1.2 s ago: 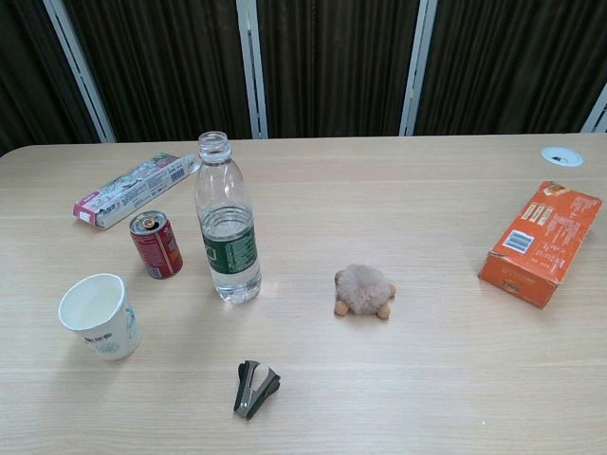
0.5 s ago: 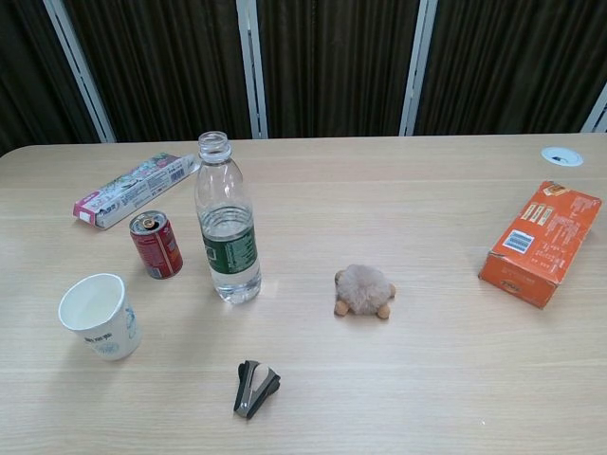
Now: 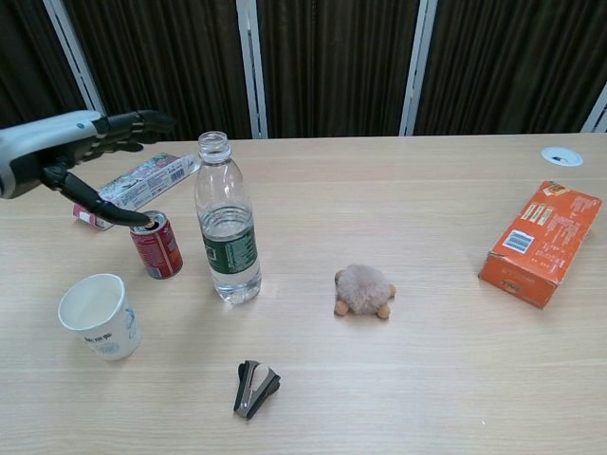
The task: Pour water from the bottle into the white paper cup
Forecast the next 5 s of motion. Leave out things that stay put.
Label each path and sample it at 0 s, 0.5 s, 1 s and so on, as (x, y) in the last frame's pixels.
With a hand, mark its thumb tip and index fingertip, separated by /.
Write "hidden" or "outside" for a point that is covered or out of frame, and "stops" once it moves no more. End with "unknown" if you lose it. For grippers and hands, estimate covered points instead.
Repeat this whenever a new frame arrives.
clear water bottle with green label: (228, 223) (228, 223) (229, 223) (233, 223) (238, 214) (217, 159) (132, 131) (17, 164) (5, 198) (24, 222) (37, 229)
five-fingered robot hand: (150, 221)/(175, 122) (206, 241)/(228, 155) (240, 256)/(257, 173) (258, 261)/(274, 197) (267, 240)/(276, 207) (252, 179)/(252, 151) (168, 154)/(170, 118) (45, 197)/(55, 151) (18, 240)/(33, 181) (45, 256)/(68, 198) (48, 261)/(79, 206)

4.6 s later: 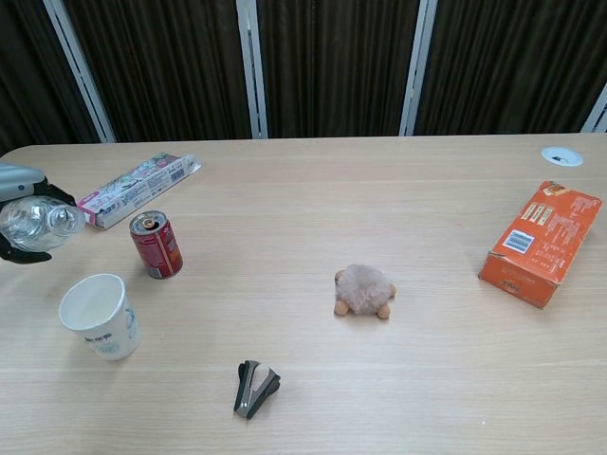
clear water bottle with green label: (31, 223) (38, 231) (38, 235) (36, 235) (35, 233) (31, 216) (44, 194) (67, 180) (79, 195) (82, 206) (79, 211)
five-fingered robot hand: (50, 257)/(74, 200) (47, 262)/(81, 207) (38, 264)/(83, 212) (30, 263)/(82, 211) (29, 262)/(81, 208) (46, 250)/(75, 196) (75, 219)/(81, 178) (101, 191)/(97, 168) (115, 208)/(112, 186) (118, 224)/(119, 183) (113, 229)/(114, 158)

